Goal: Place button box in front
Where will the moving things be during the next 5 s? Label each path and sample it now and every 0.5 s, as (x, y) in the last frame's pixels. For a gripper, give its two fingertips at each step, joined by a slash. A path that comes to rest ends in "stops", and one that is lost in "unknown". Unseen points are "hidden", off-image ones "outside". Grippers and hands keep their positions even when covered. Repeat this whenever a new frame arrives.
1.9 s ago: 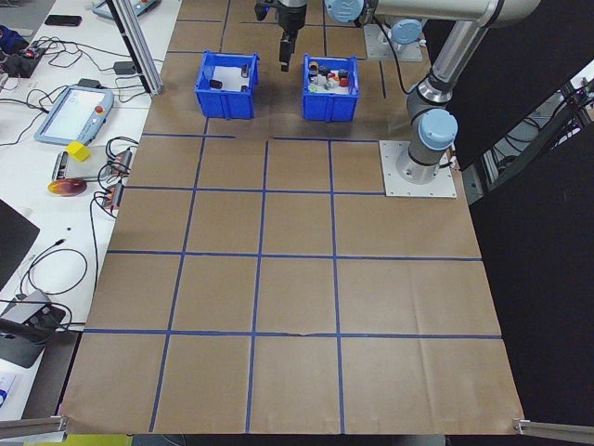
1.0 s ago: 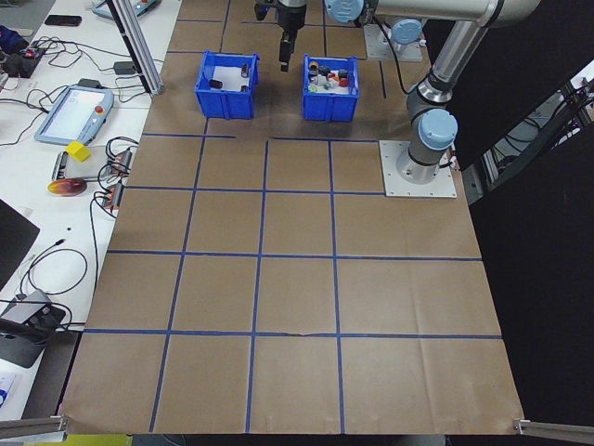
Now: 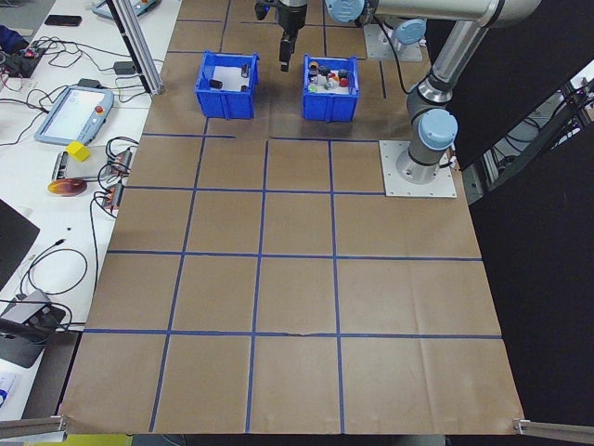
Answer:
blue bin with colored buttons: (330, 88) (330, 88) (330, 88) (330, 88) (330, 88) (330, 88) (330, 88) (327, 86) (319, 81) (307, 77) (277, 76)
blue bin with white liner: (227, 85) (227, 85) (227, 85) (227, 85) (227, 85) (224, 75) (219, 61) (216, 44) (214, 24) (213, 7) hidden
robot's left gripper: (285, 70)/(291, 54) (291, 72)/(291, 55) (313, 76)/(296, 62) (350, 81)/(325, 76) (361, 78)/(337, 77) (357, 76)/(335, 74) (355, 78)/(334, 77) (355, 85)/(343, 84) (343, 85)/(343, 85) (331, 77)/(331, 77) (295, 73)/(295, 73)
robot's right gripper: (271, 2)/outside (263, 27)/(242, 21) (259, 53)/(236, 51) (261, 72)/(239, 71) (255, 84)/(244, 83) (248, 80)/(246, 79) (246, 64)/(244, 64) (237, 37)/(236, 36) (232, 11)/(230, 11) outside outside

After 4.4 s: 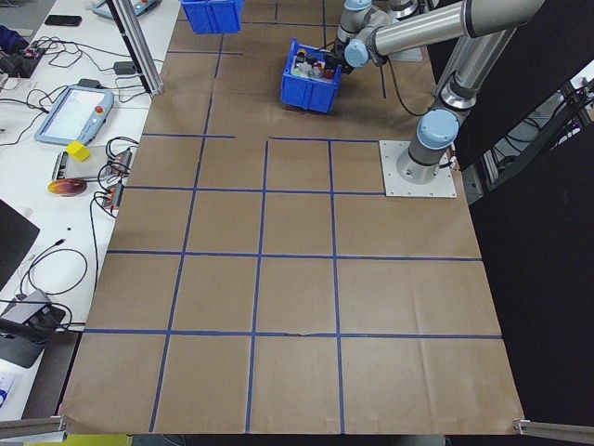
blue bin with colored buttons: (312, 77) (281, 76) (250, 75) (224, 74) (224, 78) (226, 82) (228, 85) stops
blue bin with white liner: (213, 7) hidden hidden hidden hidden (281, 6) (285, 8) (293, 14) (302, 23) (307, 31) (307, 39)
robot's left gripper: (334, 78)/(334, 78) (301, 74)/(301, 74) (258, 69)/(258, 68) (250, 74)/(250, 74) (253, 77)/(252, 77) (252, 81)/(250, 80) (258, 81)/(250, 80) (264, 80)/(246, 78) (270, 72)/(251, 68) (293, 69)/(275, 58) (295, 69)/(295, 51)
robot's right gripper: outside outside outside outside outside outside outside (314, 0)/(312, 0) (327, 11)/(325, 11) (330, 19)/(328, 19) (329, 28)/(328, 28)

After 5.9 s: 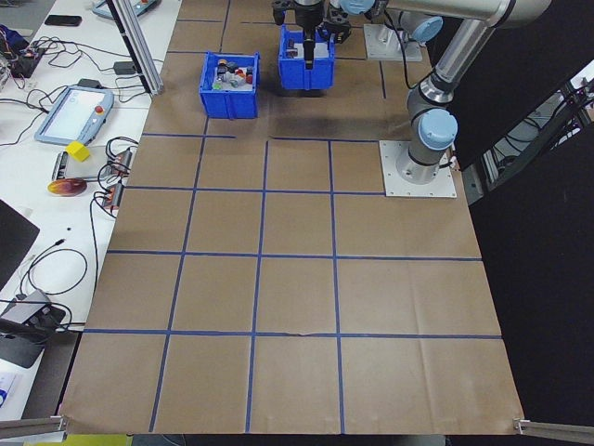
blue bin with white liner: (307, 59) (309, 68) (311, 74) stops
robot's left gripper: (309, 68)/(310, 50) (301, 72)/(305, 55) (296, 74)/(301, 58) stops
robot's right gripper: (329, 51)/(327, 51) (332, 63)/(330, 62) (334, 65)/(329, 65) (343, 63)/(321, 60) (344, 52)/(322, 49) (331, 32)/(309, 25) (310, 16)/(291, 6) (294, 5)/outside outside outside outside

